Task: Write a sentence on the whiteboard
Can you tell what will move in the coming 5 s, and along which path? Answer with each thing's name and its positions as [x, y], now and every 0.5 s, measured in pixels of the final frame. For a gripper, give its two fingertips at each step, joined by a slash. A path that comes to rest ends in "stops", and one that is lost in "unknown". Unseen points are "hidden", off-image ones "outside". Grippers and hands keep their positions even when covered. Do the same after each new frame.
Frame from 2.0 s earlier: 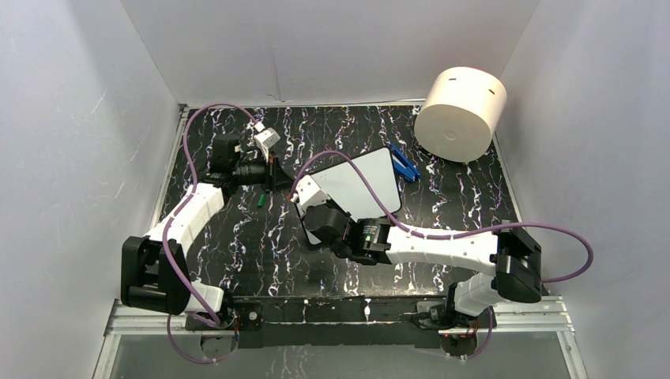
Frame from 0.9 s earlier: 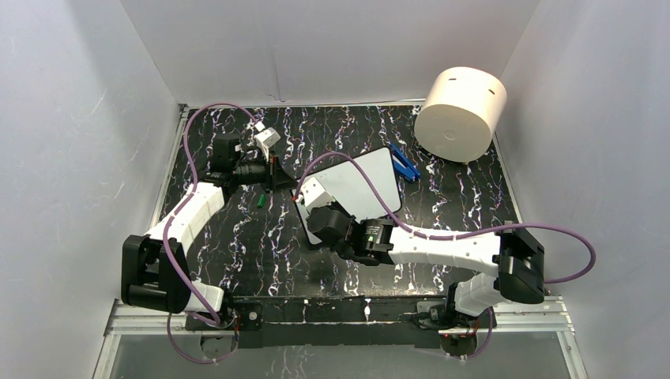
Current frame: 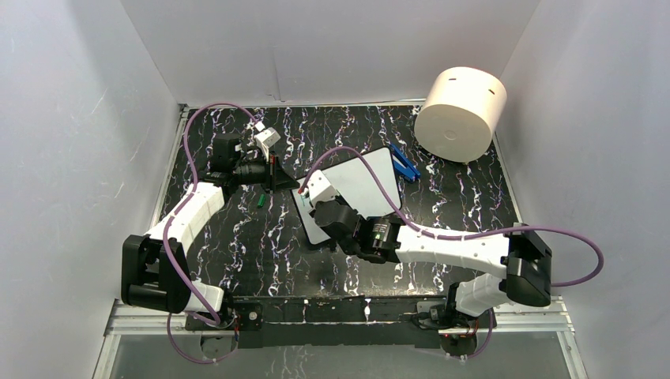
robot's right gripper: [327, 203]/[331, 200] [325, 204]/[329, 202] [325, 205]/[329, 202] [328, 214]/[331, 211] [329, 219]/[332, 217] [330, 206]/[333, 204] [327, 205]/[330, 203] [327, 204]/[331, 201] [329, 202]/[332, 200] [331, 204]/[334, 201] [333, 207]/[336, 204]

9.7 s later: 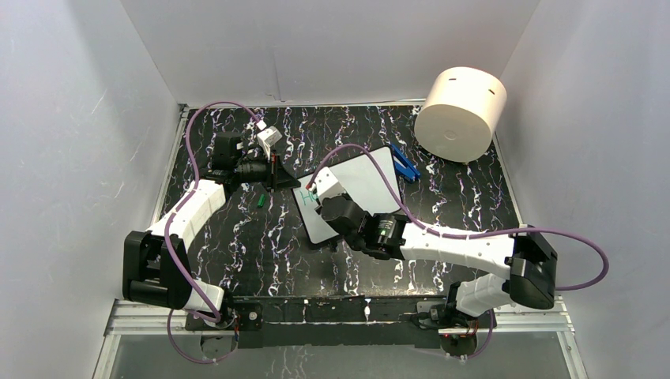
green marker: [321, 202] [321, 199] [323, 202] [323, 202] [324, 201] [333, 197] stops

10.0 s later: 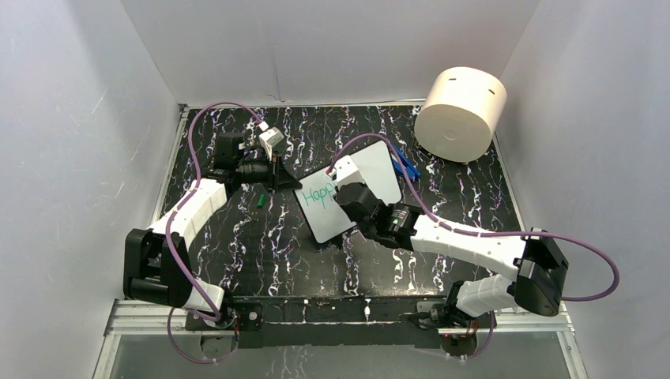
green marker: [339, 191] [349, 189] [351, 186] [351, 185] [351, 185] [352, 185] [353, 184] [351, 185] [351, 186] [353, 186] [359, 183]
robot's right gripper: [351, 196]/[354, 194] [356, 194]/[360, 192] [354, 189]/[358, 188] [354, 190]/[357, 188] [354, 190]/[357, 188] [357, 188]/[360, 186] [356, 185]/[360, 183] [353, 187]/[357, 185] [354, 193]/[358, 191] [358, 192]/[362, 191] [361, 185]/[364, 184]

